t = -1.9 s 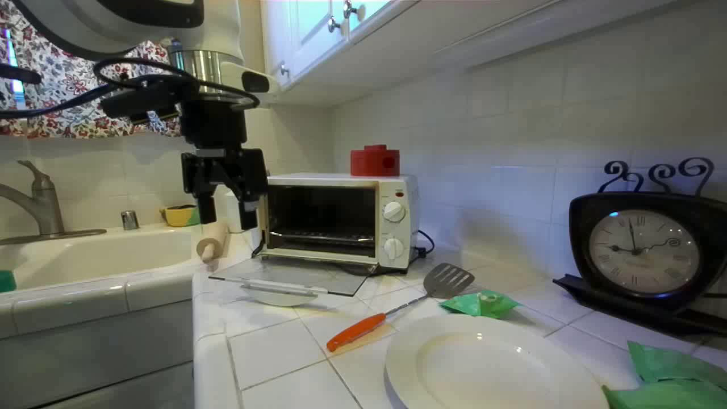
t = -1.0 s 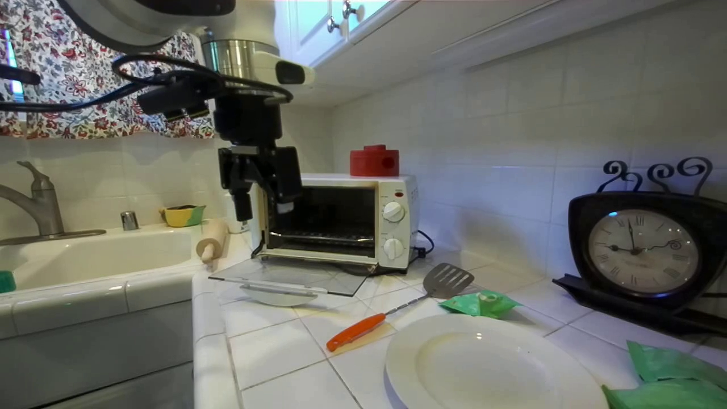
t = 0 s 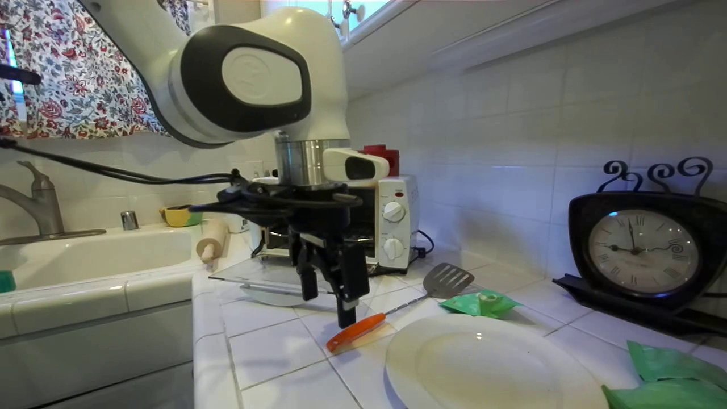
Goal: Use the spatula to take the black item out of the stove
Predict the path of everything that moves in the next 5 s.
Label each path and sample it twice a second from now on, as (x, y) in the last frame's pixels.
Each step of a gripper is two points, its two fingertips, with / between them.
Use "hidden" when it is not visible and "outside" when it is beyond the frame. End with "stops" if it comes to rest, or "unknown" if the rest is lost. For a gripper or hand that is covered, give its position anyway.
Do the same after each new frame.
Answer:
orange-handled slotted spatula: (403, 306) (403, 306) (403, 306) (403, 306) (403, 306) (402, 306) (402, 305) (400, 304) (378, 299) (341, 292) (278, 263)
gripper: (346, 324)/(312, 300) (349, 343)/(314, 314) (355, 349)/(317, 322) (360, 349)/(327, 327) (354, 352)/(331, 337) (345, 348)/(338, 343) (347, 352)/(335, 344) (346, 349)/(338, 344) (338, 328)/(330, 324) (257, 308)/(249, 308) (205, 264)/(195, 269)

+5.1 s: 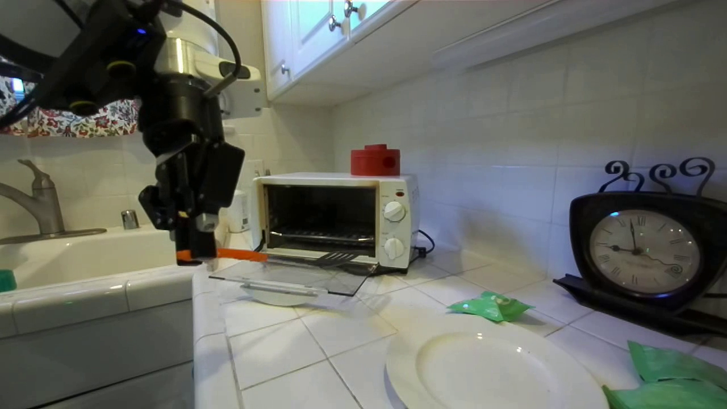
orange-handled slotted spatula: (270, 259) (249, 240) (254, 222) (263, 230) (273, 237) (282, 233) (286, 233) (289, 232) (296, 232) (303, 232) (296, 227)
gripper: (206, 257)/(195, 263) (203, 231)/(192, 237) (215, 211)/(204, 217) (226, 220)/(216, 224) (237, 227)/(227, 231) (248, 220)/(239, 223) (252, 219)/(244, 222) (255, 218)/(246, 221) (264, 220)/(256, 222) (272, 222)/(263, 224) (261, 205)/(252, 208)

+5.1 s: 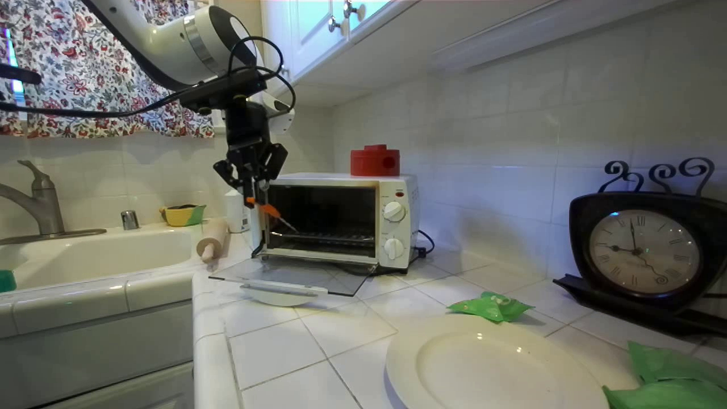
orange-handled slotted spatula: (294, 226) (300, 225) (306, 225) (308, 226) (310, 227) (311, 227) (314, 228) (316, 228) (315, 227) (314, 225) (307, 228)
gripper: (261, 203)/(252, 206) (270, 205)/(262, 207) (279, 208)/(271, 210) (282, 212)/(274, 214) (282, 215)/(274, 217) (282, 213)/(275, 215) (290, 215)/(283, 218) (291, 215)/(284, 218) (287, 210)/(280, 212) (285, 207)/(278, 210) (278, 205)/(271, 208)

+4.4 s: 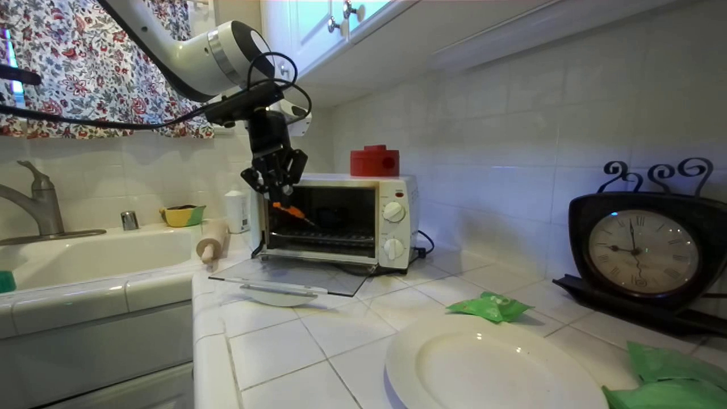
orange-handled slotted spatula: (316, 225) (308, 227) (301, 230) (298, 233) (311, 240) (324, 249) (334, 292) (344, 332) (356, 328) (368, 325) (382, 305)
black measuring cup: (335, 220) (334, 222) (333, 224) (339, 227) (377, 232) (414, 240) (432, 287) (450, 332) (472, 337) (494, 342) (494, 343)
gripper: (286, 207)/(279, 210) (280, 205)/(272, 208) (270, 204)/(262, 208) (240, 223)/(232, 226) (222, 234)/(215, 236) (241, 242)/(235, 242) (231, 272)/(228, 269) (224, 325)/(224, 316) (253, 338)/(252, 327) (274, 331)/(271, 322) (304, 309)/(299, 303)

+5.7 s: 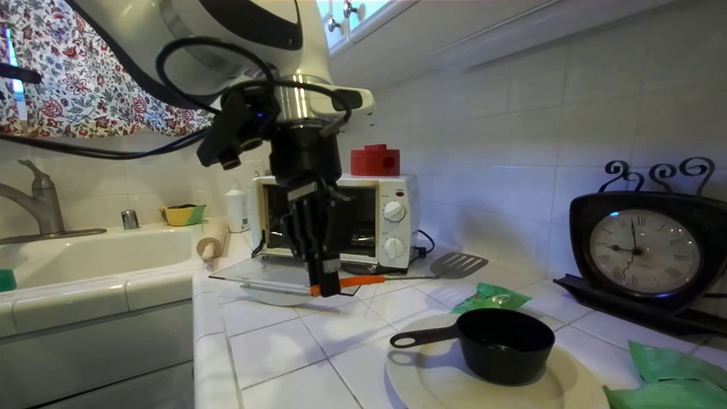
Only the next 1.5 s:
orange-handled slotted spatula: (401, 277) (404, 303) (396, 308) (394, 313)
gripper: (332, 295)/(324, 295) (343, 325)/(335, 326) (341, 334)/(333, 335) (353, 306)/(326, 312)

